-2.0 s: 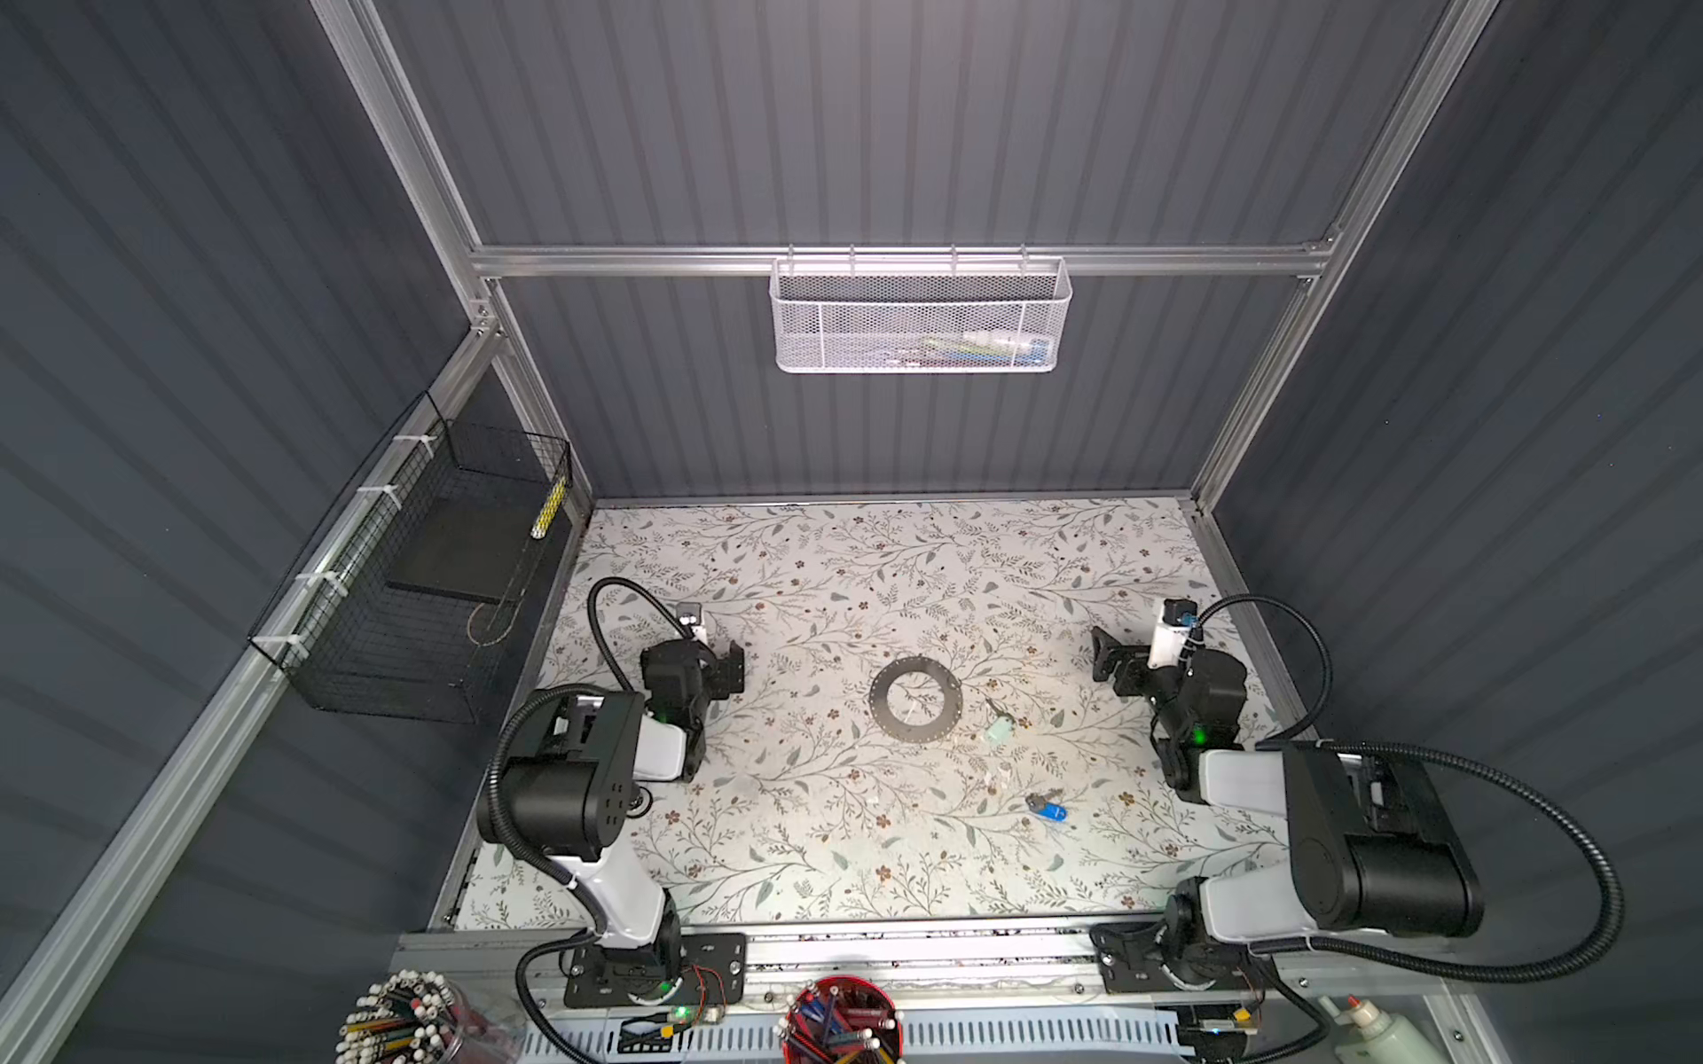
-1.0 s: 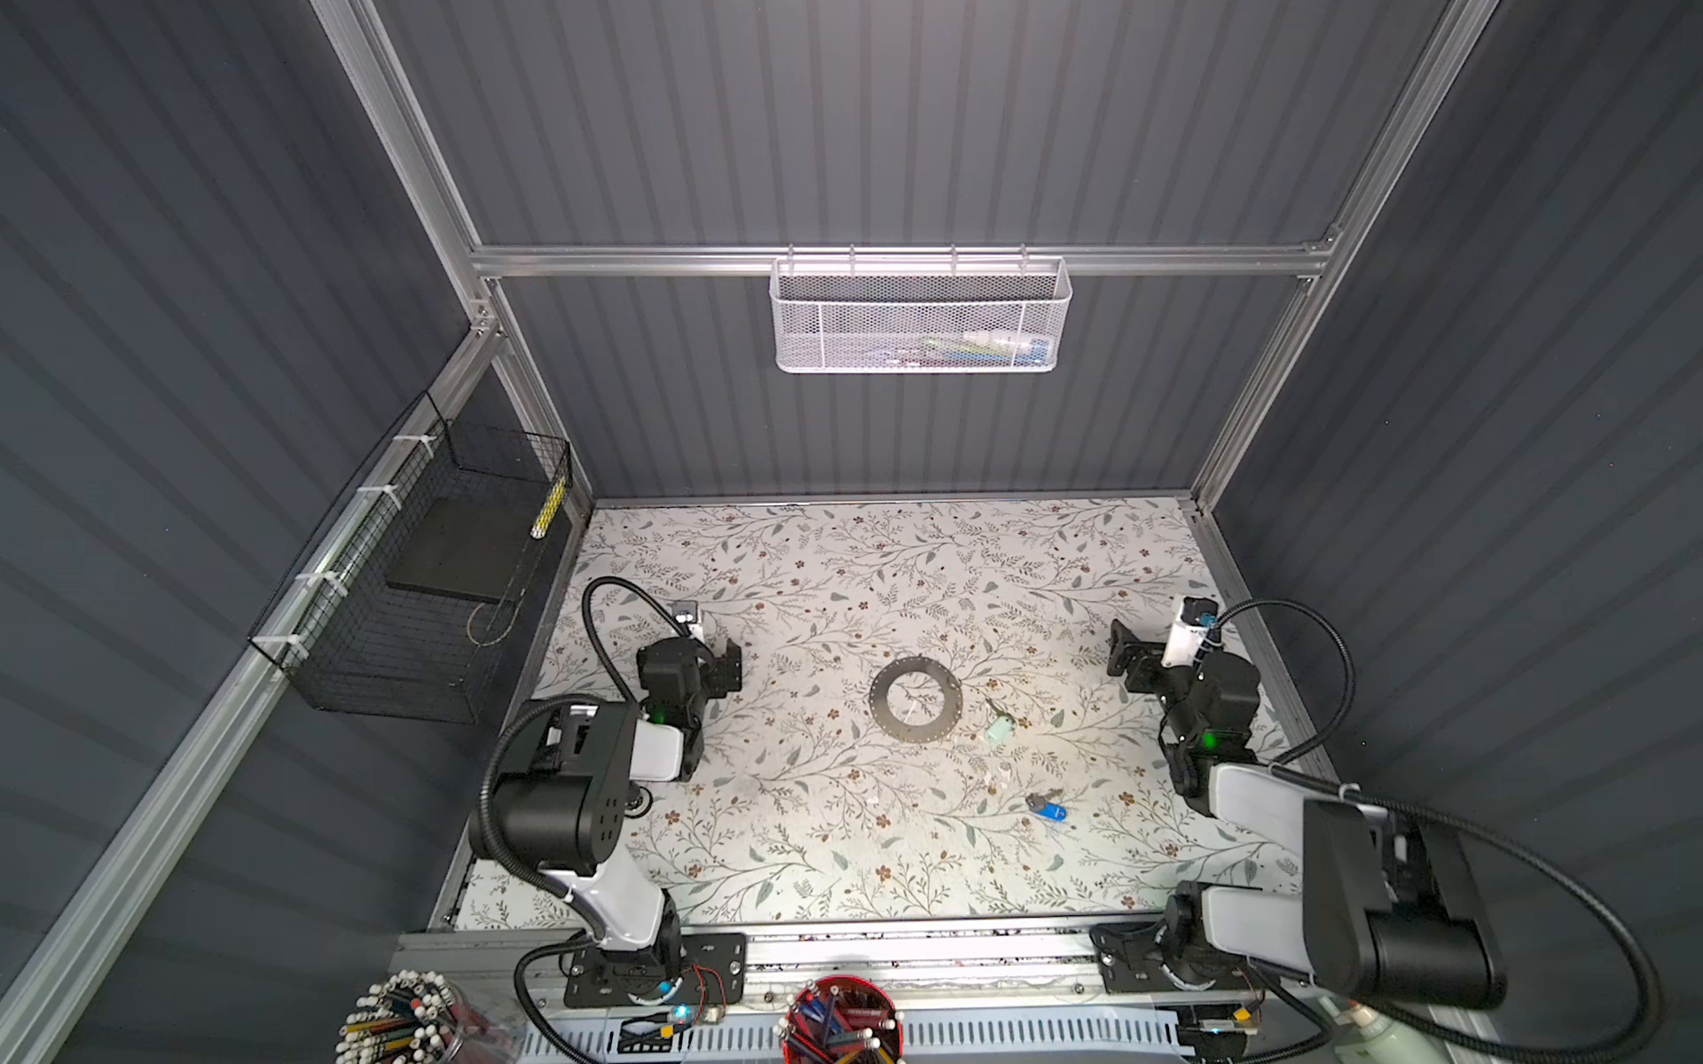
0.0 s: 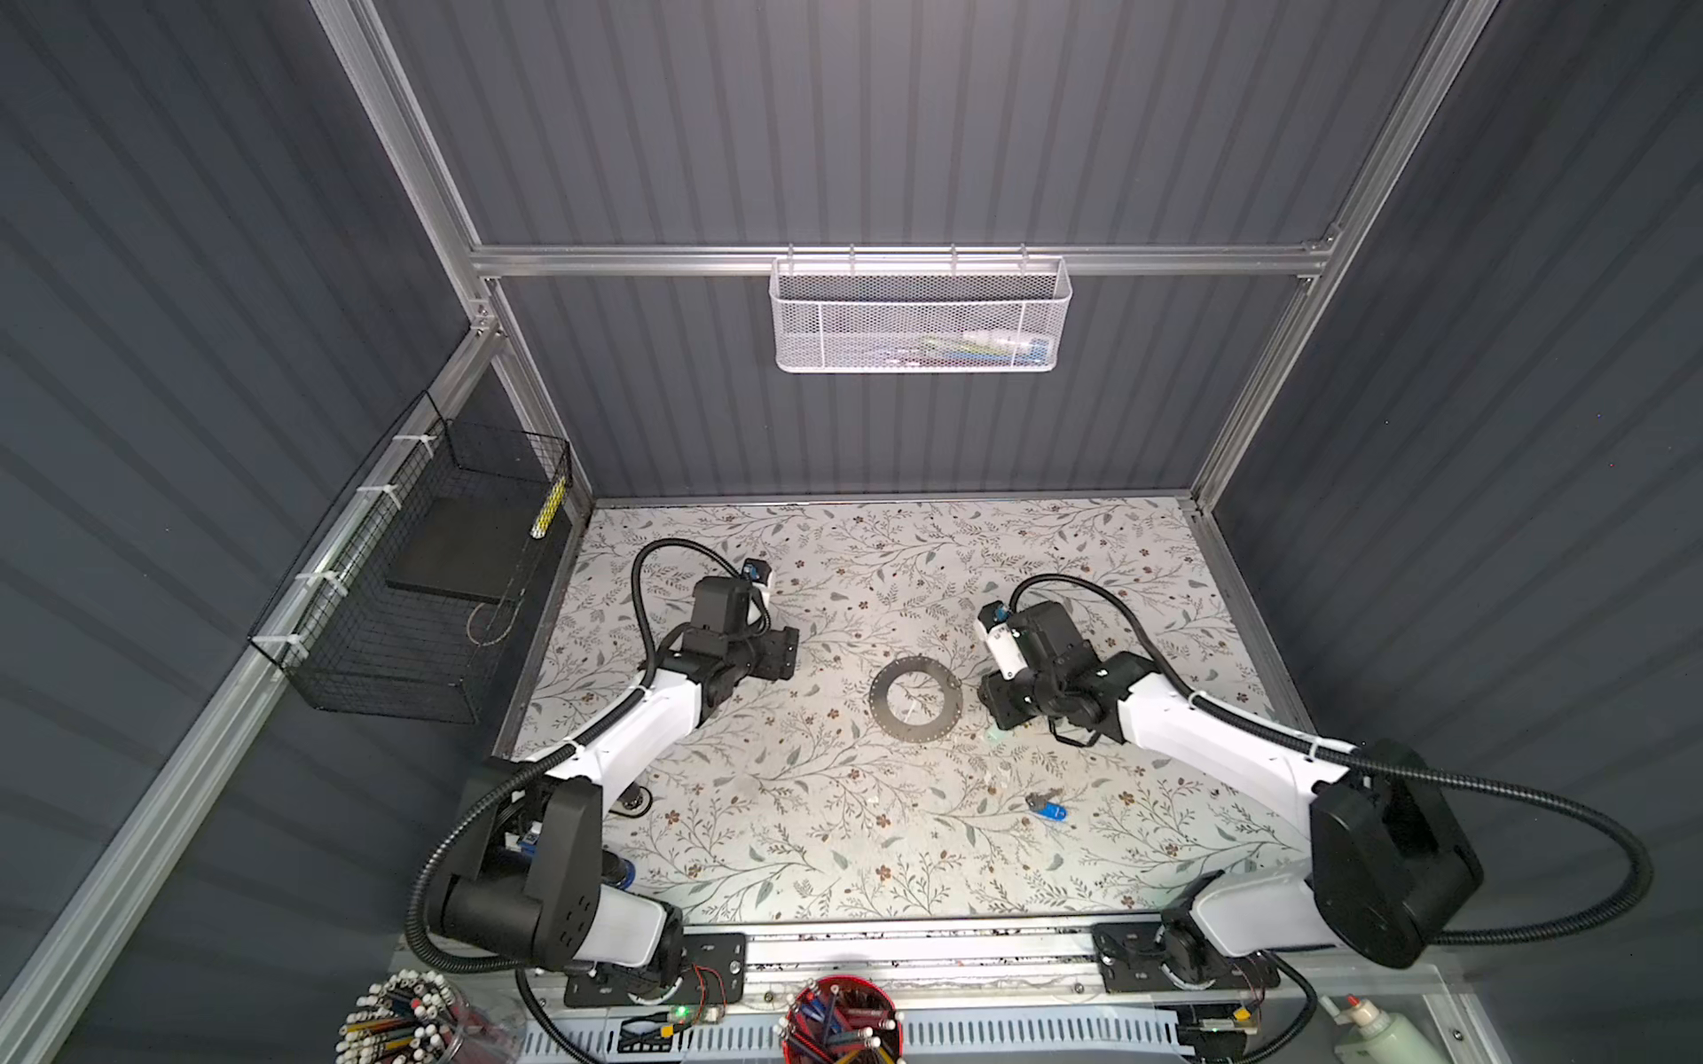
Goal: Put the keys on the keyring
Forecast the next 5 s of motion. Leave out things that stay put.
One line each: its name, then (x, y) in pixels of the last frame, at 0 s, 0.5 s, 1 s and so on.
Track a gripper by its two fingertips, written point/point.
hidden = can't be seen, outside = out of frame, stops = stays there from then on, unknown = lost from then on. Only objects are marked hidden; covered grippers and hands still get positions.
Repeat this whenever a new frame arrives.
large flat metal keyring: (915, 700) (915, 700) (915, 700) (915, 700) (915, 700) (917, 700) (948, 709) (926, 697) (939, 726) (936, 738) (945, 743)
robot's left gripper: (747, 632)/(795, 641) (761, 645)/(800, 651) (763, 647)/(802, 653) (765, 646)/(804, 652) (767, 645)/(806, 652) (772, 641)/(810, 648) (781, 595)/(818, 609) (852, 644)/(865, 666) (900, 678)/(904, 702) (928, 687)/(931, 704) (930, 685)/(933, 700)
robot's right gripper: (980, 697)/(997, 689) (957, 723)/(969, 719) (953, 722)/(962, 718) (960, 722)/(968, 719) (961, 720)/(967, 717) (963, 713)/(964, 713) (962, 681)/(962, 680) (955, 674)/(955, 674) (945, 693)/(945, 693) (943, 705)/(943, 704) (944, 710)/(944, 710)

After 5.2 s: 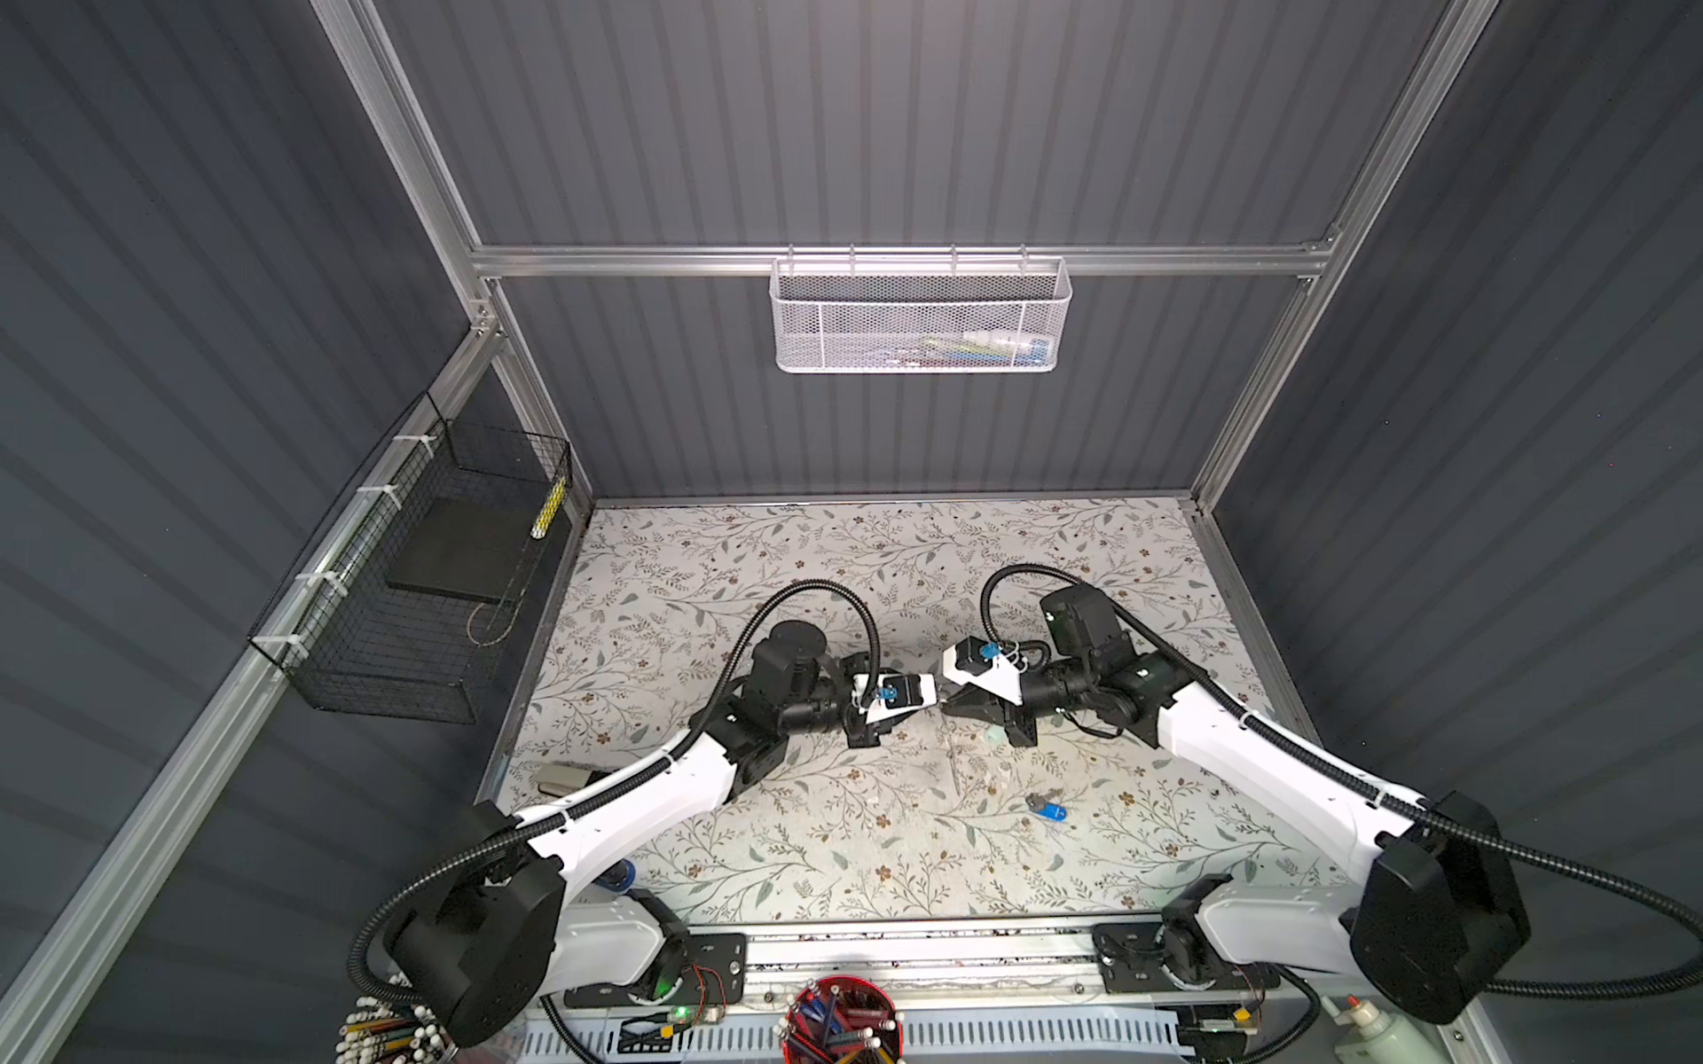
robot's left gripper: (932, 686)/(934, 702) (935, 695)/(936, 710) (938, 699)/(939, 700) (946, 688)/(946, 688) (955, 668)/(955, 669) (963, 679)/(963, 680) (966, 685)/(966, 686) (964, 686)/(964, 686) (958, 672)/(962, 702) (937, 679)/(940, 705) (956, 684)/(958, 709)
robot's right gripper: (944, 711)/(944, 711) (943, 706)/(943, 706) (942, 708)/(942, 707) (964, 708)/(968, 680) (976, 701)/(990, 675) (977, 697)/(981, 685) (967, 698)/(970, 686) (966, 701)/(969, 685) (969, 700)/(969, 700) stops

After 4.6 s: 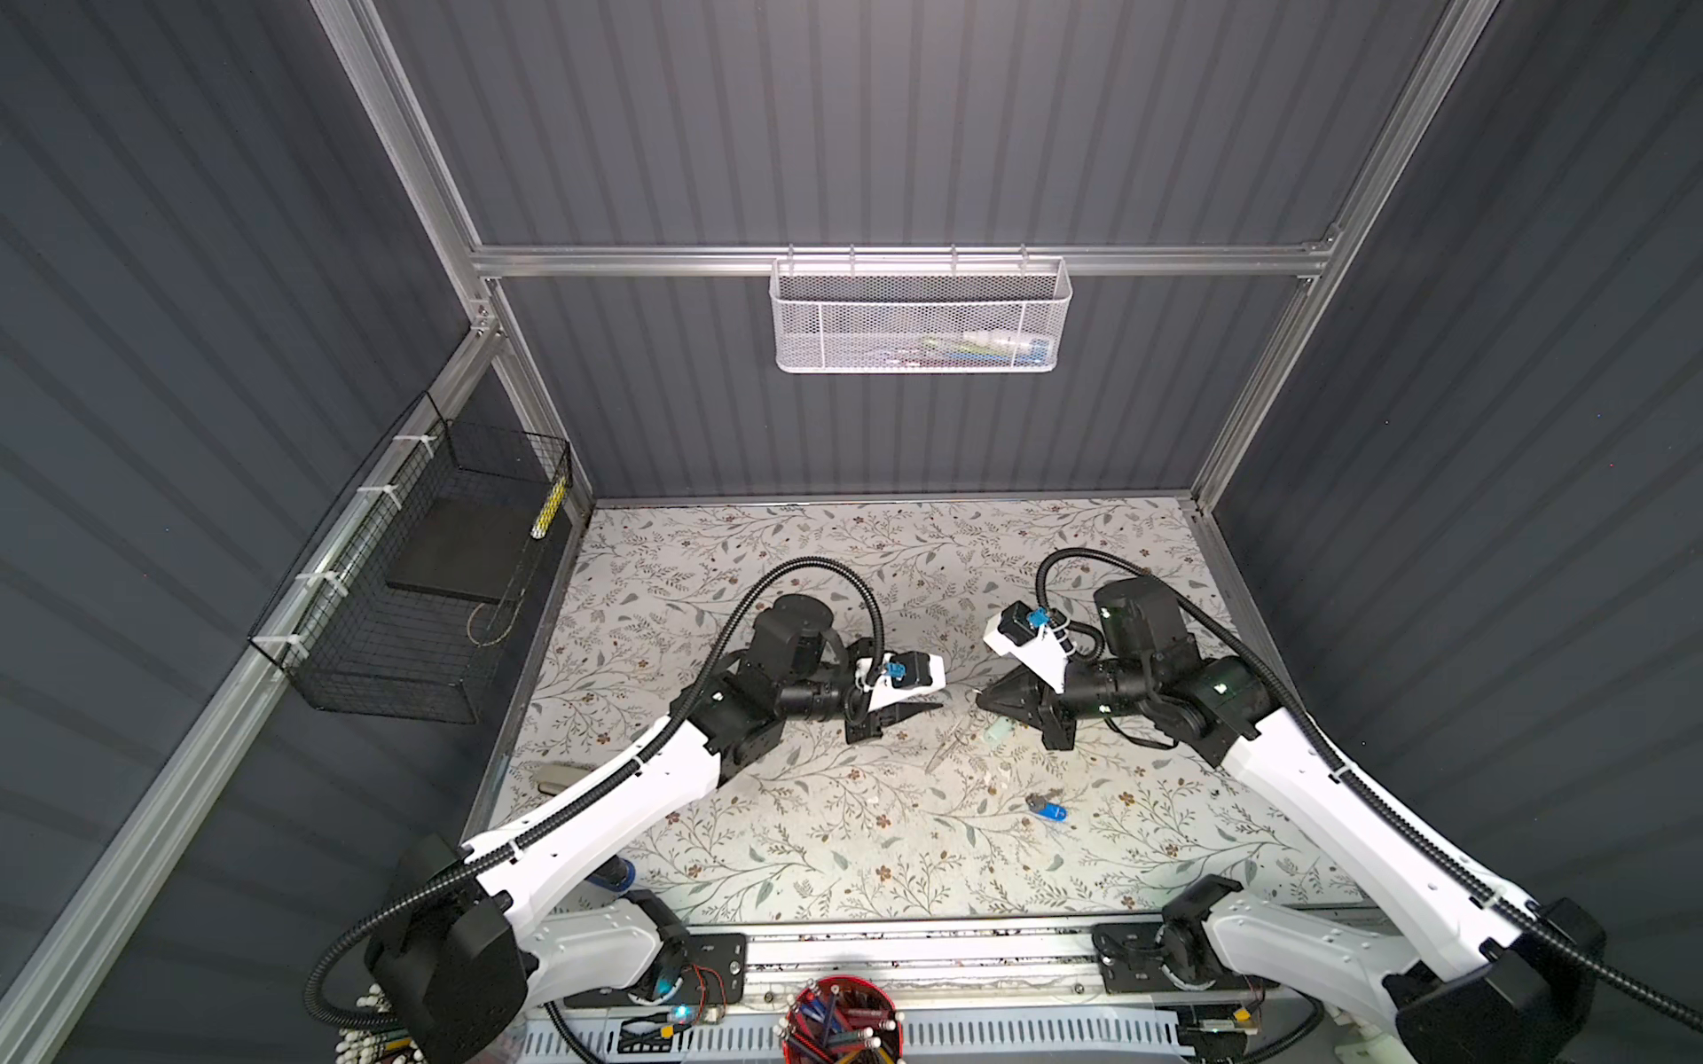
robot's left gripper: (937, 679)/(939, 704) (957, 687)/(959, 710) (961, 690)/(962, 705) (969, 702)/(969, 703) (954, 680)/(955, 681) (953, 668)/(953, 668) (958, 670)/(959, 670) (962, 679)/(962, 680) (961, 675)/(961, 683) (901, 591)/(930, 630) (880, 594)/(927, 636)
robot's right gripper: (978, 703)/(978, 702) (969, 708)/(969, 708) (966, 709)/(966, 709) (972, 710)/(976, 695) (979, 688)/(995, 659) (975, 687)/(994, 655) (972, 690)/(982, 664) (968, 688)/(972, 675) (966, 687)/(966, 686) (972, 686)/(972, 686) (986, 686)/(986, 686)

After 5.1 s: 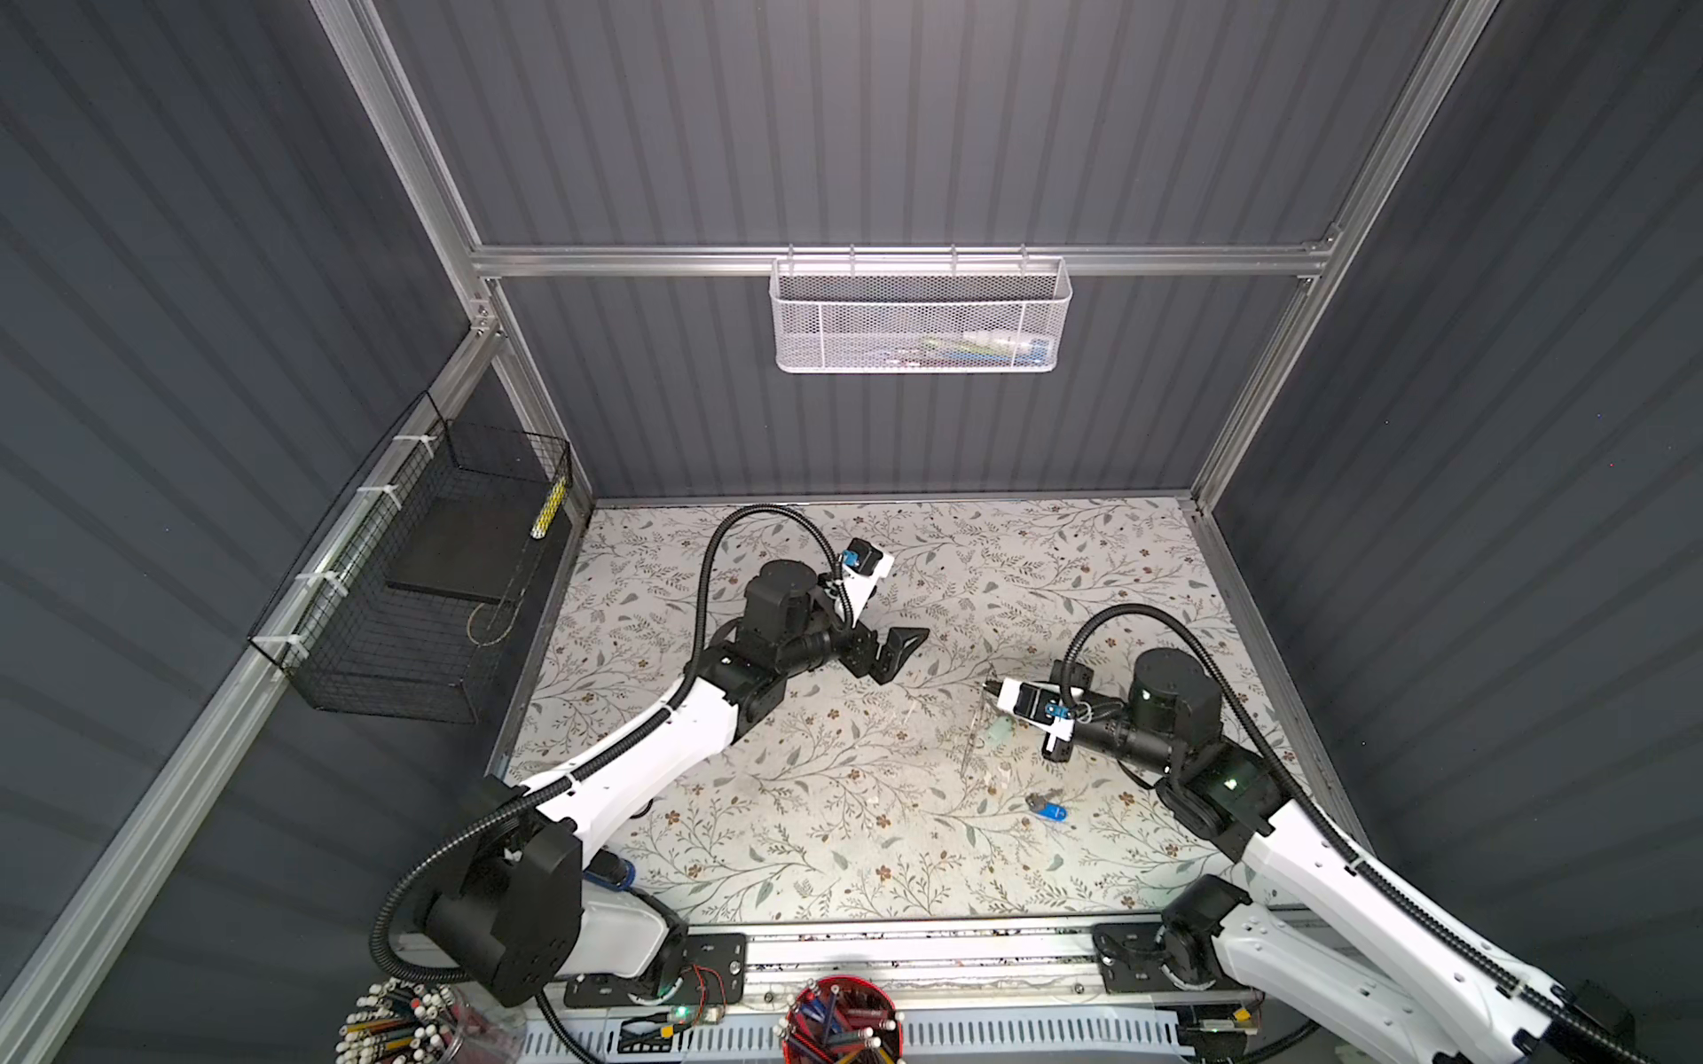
large flat metal keyring: (974, 734) (976, 728) (974, 726) (972, 731) (974, 734) (974, 731) (971, 708) (975, 687) stops
robot's left gripper: (876, 591)/(924, 631) (897, 608)/(930, 638) (941, 643)/(950, 666) (960, 664)/(963, 685) (968, 675)/(969, 687) (975, 679)/(975, 680) (976, 659)/(976, 660) (972, 638)/(972, 638) (978, 643)/(978, 644) stops
robot's right gripper: (988, 685)/(988, 685) (993, 670)/(993, 670) (988, 674)/(988, 674) (982, 682)/(982, 682) (978, 686)/(978, 686) (988, 694)/(997, 664) (1001, 705)/(1014, 673) (1006, 687)/(1017, 666) (995, 671)/(1001, 659) (990, 657)/(996, 640) (985, 656)/(988, 645)

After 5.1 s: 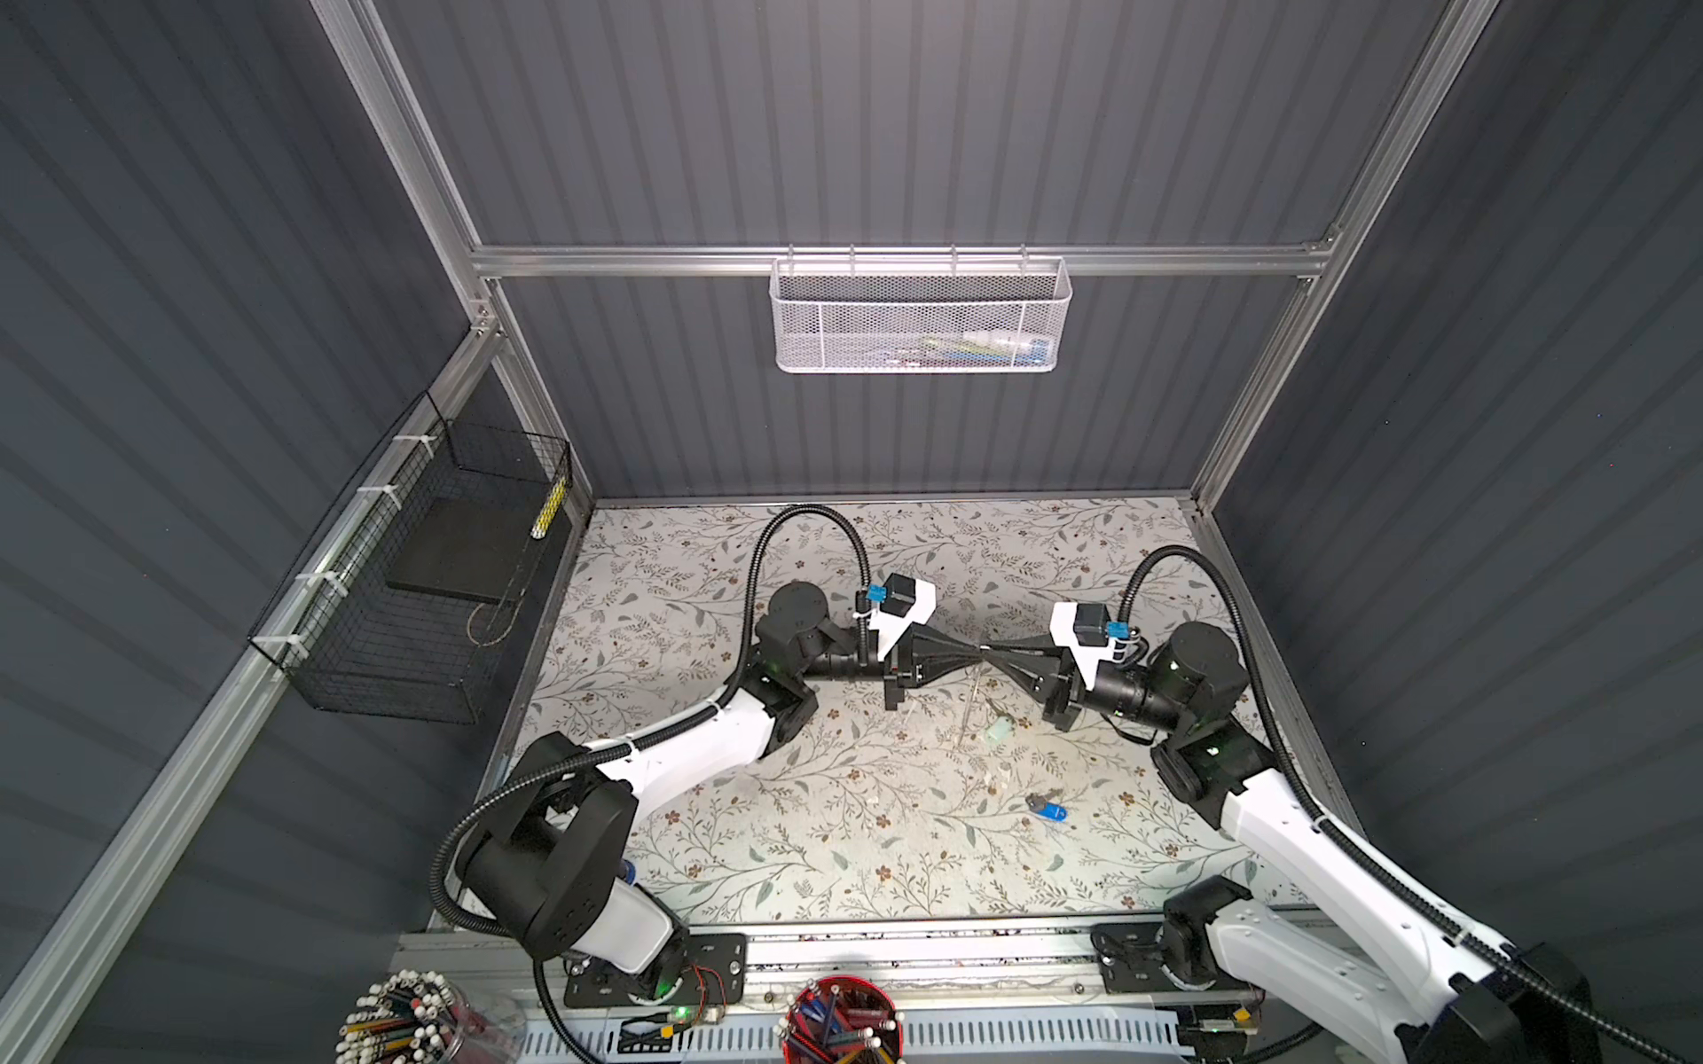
large flat metal keyring: (979, 697) (979, 714) (979, 730) (986, 740) (991, 744) (985, 745) (990, 745) (993, 742) (995, 735) (998, 728) (1001, 721)
robot's left gripper: (981, 655)/(981, 655) (953, 614)/(962, 650) (916, 604)/(932, 639) (953, 636)/(961, 672) (975, 667)/(977, 693) (984, 674)/(985, 695) (988, 687)/(988, 700) (996, 690)/(996, 690) (1005, 676)/(1005, 677) stops
robot's right gripper: (985, 654)/(987, 648) (987, 663)/(987, 662) (992, 691)/(993, 690) (994, 697)/(994, 696) (997, 698)/(997, 697) (997, 698)/(997, 698) (997, 697)/(997, 697) (998, 699)/(1002, 684) (1019, 702)/(1026, 683) stops

